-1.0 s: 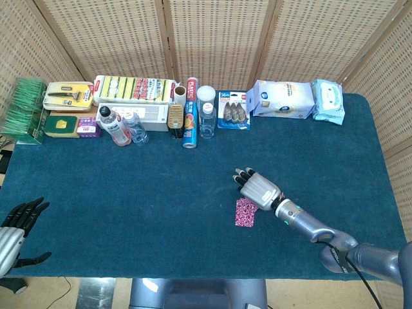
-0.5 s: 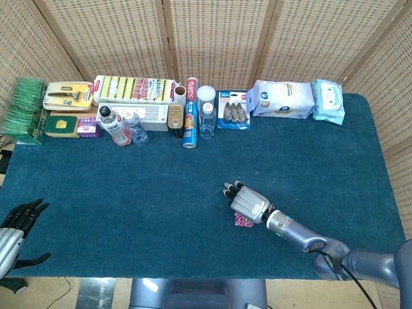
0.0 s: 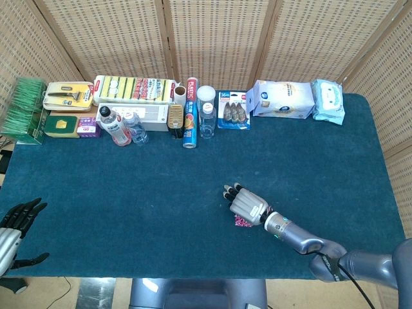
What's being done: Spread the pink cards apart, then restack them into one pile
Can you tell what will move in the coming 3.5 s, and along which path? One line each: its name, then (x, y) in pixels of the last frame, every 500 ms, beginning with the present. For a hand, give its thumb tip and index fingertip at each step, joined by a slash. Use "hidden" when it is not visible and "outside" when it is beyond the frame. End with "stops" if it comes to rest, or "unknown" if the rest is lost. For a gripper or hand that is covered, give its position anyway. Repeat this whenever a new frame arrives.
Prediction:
left robot hand: (49, 254)/(47, 203) (49, 254)/(47, 203) (49, 254)/(47, 203) (49, 254)/(48, 203) (49, 254)/(48, 203) (49, 254)/(47, 203) (46, 255)/(44, 205) (40, 250)/(32, 201)
right robot hand: (230, 206)/(224, 194) (231, 207)/(224, 196) (231, 208)/(225, 197) (230, 209)/(224, 199) (229, 210)/(223, 200) (225, 207)/(221, 196) (252, 195)/(239, 181) (320, 208)/(317, 173)

